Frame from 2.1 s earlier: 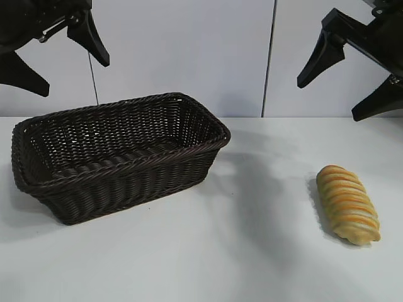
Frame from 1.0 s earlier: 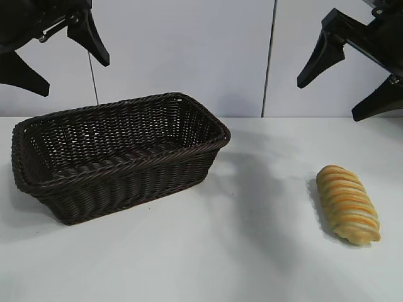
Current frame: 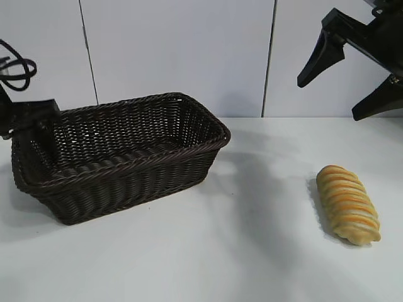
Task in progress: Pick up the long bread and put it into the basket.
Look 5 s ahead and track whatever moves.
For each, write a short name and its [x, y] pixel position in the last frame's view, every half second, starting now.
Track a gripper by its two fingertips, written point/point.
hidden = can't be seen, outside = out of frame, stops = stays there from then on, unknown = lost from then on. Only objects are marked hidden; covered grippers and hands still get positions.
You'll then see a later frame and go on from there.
dark wicker basket: [117, 155] [120, 153] [147, 145] [186, 146] [184, 166] [182, 169] stops
left gripper: [55, 162]/[0, 176] [54, 165]/[15, 172] [69, 151]/[52, 153] [105, 148]/[89, 151] [120, 152]/[85, 159] [94, 105]/[49, 118] [20, 52]/[0, 66] outside outside outside outside

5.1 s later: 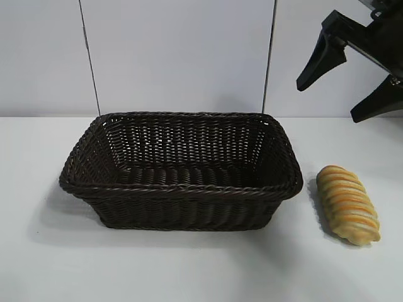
long striped bread: [348, 205] [348, 205] [348, 205] [348, 205] [348, 205] [350, 206] [355, 162] [312, 146] [255, 144] [197, 142] [187, 163]
right gripper: [298, 89]/[354, 121] [302, 96]/[359, 125] [330, 124]/[384, 142] [343, 159]/[402, 171] [327, 179]/[389, 194] [339, 190]/[370, 196] [347, 149]/[367, 151] [302, 135]/[320, 134] [241, 136]/[258, 132] [181, 136]/[196, 130] [168, 137]/[193, 123]

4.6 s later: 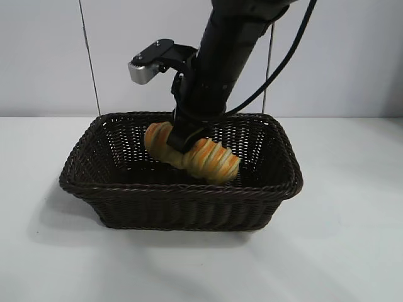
long striped bread: [192, 154] [185, 167] [180, 177] stops
right gripper: [174, 149]/[191, 142] [166, 132]/[193, 116] [170, 105]/[210, 86] [239, 57]/[280, 51] [362, 37]/[379, 40] outside outside outside outside outside outside

